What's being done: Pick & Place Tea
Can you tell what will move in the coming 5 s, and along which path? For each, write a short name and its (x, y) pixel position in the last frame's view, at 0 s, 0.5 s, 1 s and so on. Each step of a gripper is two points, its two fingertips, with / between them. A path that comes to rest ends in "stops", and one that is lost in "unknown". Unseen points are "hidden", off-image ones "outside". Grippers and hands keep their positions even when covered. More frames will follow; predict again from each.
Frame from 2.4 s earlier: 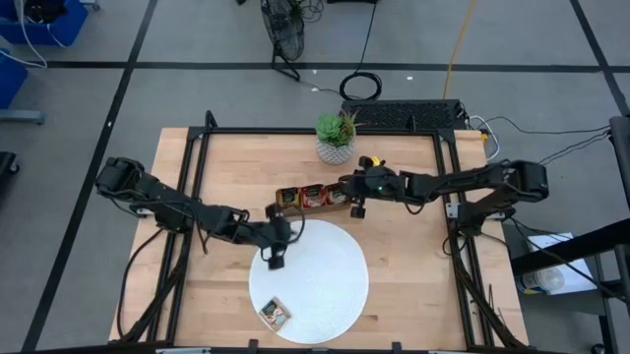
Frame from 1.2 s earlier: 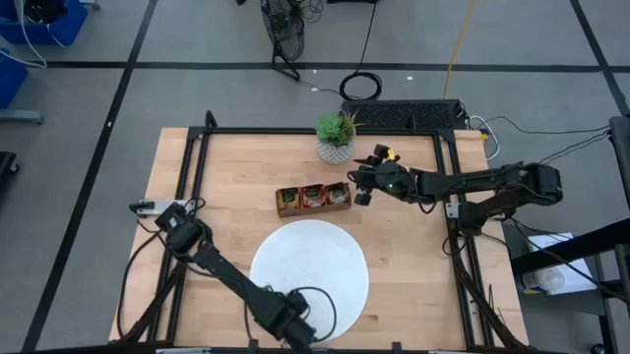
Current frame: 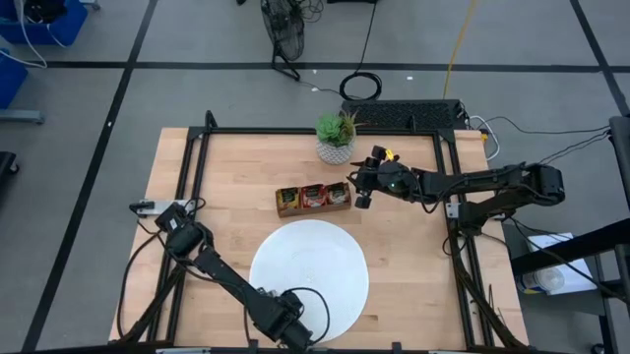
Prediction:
tea bag packet: hidden hidden hidden hidden (276, 268) (305, 219) (323, 206) (341, 203) (343, 203) (340, 199) (338, 195)
robot's left gripper: (268, 320)/(273, 328) (269, 306)/(273, 314) (275, 308)/(280, 316) (272, 305)/(277, 312) (272, 283)/(272, 284) (300, 224)/(299, 225) (315, 201)/(315, 202) (335, 203)/(335, 203) (339, 204)/(338, 204) (339, 210)/(337, 214) (325, 215)/(325, 220)
robot's right gripper: (346, 175)/(350, 164) (345, 175)/(350, 164) (345, 175)/(350, 164) (346, 175)/(350, 164) (346, 178)/(350, 167) (343, 218)/(341, 207) (346, 215)/(344, 204) (345, 206)/(344, 195) (345, 205)/(344, 197) (344, 200)/(344, 200) (342, 197)/(342, 197)

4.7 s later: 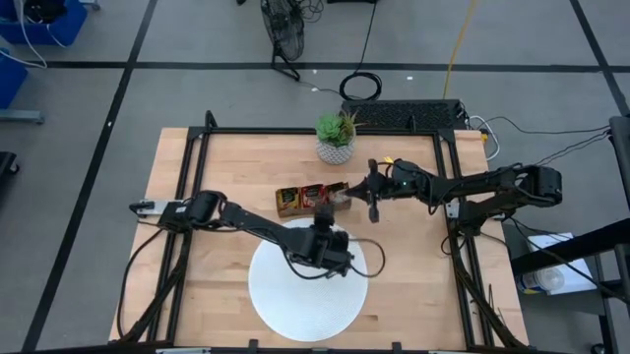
robot's left gripper: (332, 211)/(331, 217) (327, 221)/(328, 224) (298, 210)/(299, 212) (291, 209)/(291, 211) (291, 209)/(291, 211) (291, 209)/(291, 211) (291, 209)/(291, 211) (291, 209)/(291, 211) (279, 202)/(280, 204) (252, 198)/(252, 200) (249, 199)/(249, 200)
robot's right gripper: (344, 192)/(344, 192) (341, 194)/(341, 194) (338, 197)/(338, 197) (336, 201)/(336, 201) (336, 202)/(336, 202) (334, 193)/(334, 193) (333, 197)/(333, 197) (332, 200)/(332, 192) (352, 190)/(355, 175) (389, 199)/(391, 185) (395, 205)/(396, 191)

